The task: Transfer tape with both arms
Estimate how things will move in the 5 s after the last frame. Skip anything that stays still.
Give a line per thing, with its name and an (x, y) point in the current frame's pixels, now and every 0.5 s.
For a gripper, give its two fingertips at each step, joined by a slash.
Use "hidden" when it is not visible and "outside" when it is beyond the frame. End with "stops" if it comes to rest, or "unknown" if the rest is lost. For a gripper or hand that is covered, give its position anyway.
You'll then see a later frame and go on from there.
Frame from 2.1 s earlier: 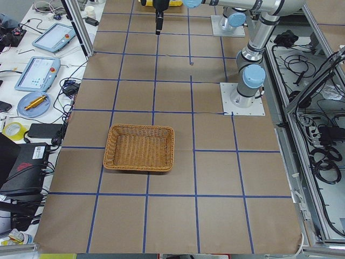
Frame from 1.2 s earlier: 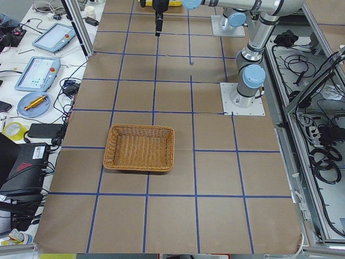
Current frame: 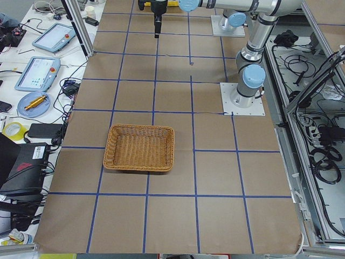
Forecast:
right gripper: (156, 38)/(157, 33) (153, 40)/(153, 35) (149, 42)/(149, 37) (145, 44)/(145, 39) (146, 45)/(146, 40) (147, 45)/(147, 40) (147, 47)/(148, 42) stops

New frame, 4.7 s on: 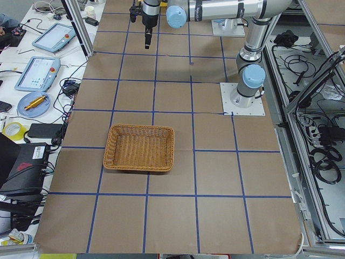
yellow tape roll: hidden hidden hidden hidden hidden hidden (150, 37) (151, 44) (152, 51) stops
right gripper: (147, 49)/(147, 44) (148, 47)/(148, 42) (149, 46)/(150, 41) (151, 44)/(152, 39) (153, 42)/(154, 37) (153, 42)/(154, 37) (153, 42)/(154, 37) (153, 43)/(154, 38) (153, 43)/(154, 38) (154, 45)/(155, 40) (155, 49)/(155, 44)
left gripper: outside outside outside outside outside outside (145, 39)/(148, 37) (145, 44)/(149, 42) (145, 50)/(150, 47) (143, 29)/(149, 27) outside

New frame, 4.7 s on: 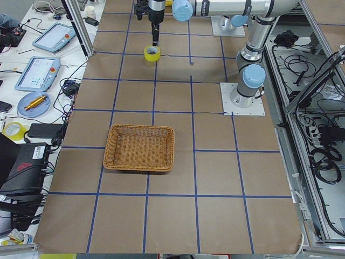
yellow tape roll: (152, 53) (152, 53) (152, 53) (152, 53) (152, 53) (149, 51) (145, 50) (145, 53) (149, 66) (150, 97) (150, 121)
right gripper: (155, 46)/(155, 42) (155, 51)/(155, 46) (155, 55)/(155, 50) (153, 58)/(153, 53) (151, 60)/(151, 55) (149, 58)/(149, 54) (146, 56)/(147, 53) (146, 59)/(146, 56) (148, 73)/(148, 70) (149, 104)/(149, 101) (149, 122)/(149, 118)

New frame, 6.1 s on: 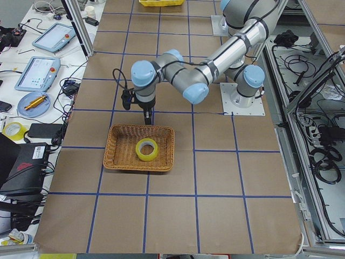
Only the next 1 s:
right gripper: (148, 126)/(148, 119) (151, 90)/(151, 84) (154, 53)/(154, 48)

